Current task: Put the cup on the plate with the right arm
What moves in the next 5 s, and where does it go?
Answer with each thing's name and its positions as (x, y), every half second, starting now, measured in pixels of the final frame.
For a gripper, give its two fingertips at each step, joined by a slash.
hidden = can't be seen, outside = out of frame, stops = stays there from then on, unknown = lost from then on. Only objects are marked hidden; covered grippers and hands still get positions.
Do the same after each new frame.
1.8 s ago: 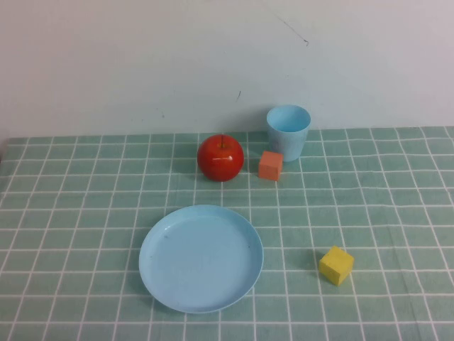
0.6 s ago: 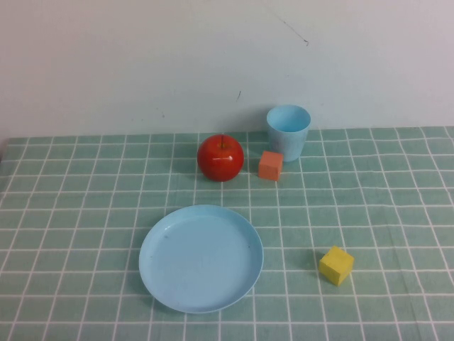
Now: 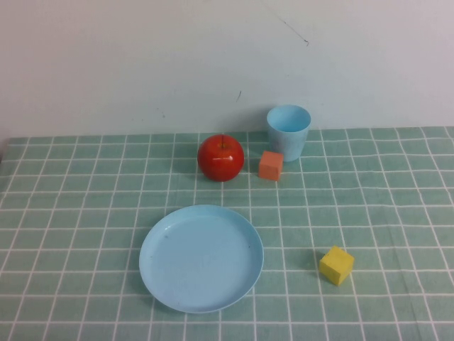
light blue cup: (288, 132) (288, 132) (288, 132) (288, 132) (288, 132) (288, 132) (288, 132) (288, 132) (288, 132) (287, 133) (258, 159)
robot's right gripper: outside outside outside outside outside outside outside (354, 88)/(364, 78) (309, 100)/(329, 90) (295, 122)/(313, 119) (297, 133)/(298, 133)

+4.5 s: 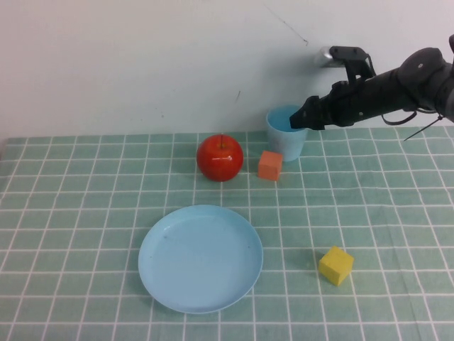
light blue cup: (287, 133) (258, 159) (230, 186) (206, 209) (204, 216) (202, 223) (200, 228) stops
orange cube: (270, 166) (267, 172) (264, 179) (262, 184) stops
robot's right gripper: (295, 122)/(313, 119) (297, 133)/(298, 133) (277, 114)/(278, 113) (208, 184)/(209, 182) (211, 209)/(212, 207) (208, 214)/(213, 208) (195, 186)/(206, 170) (157, 18)/(158, 17) outside outside outside

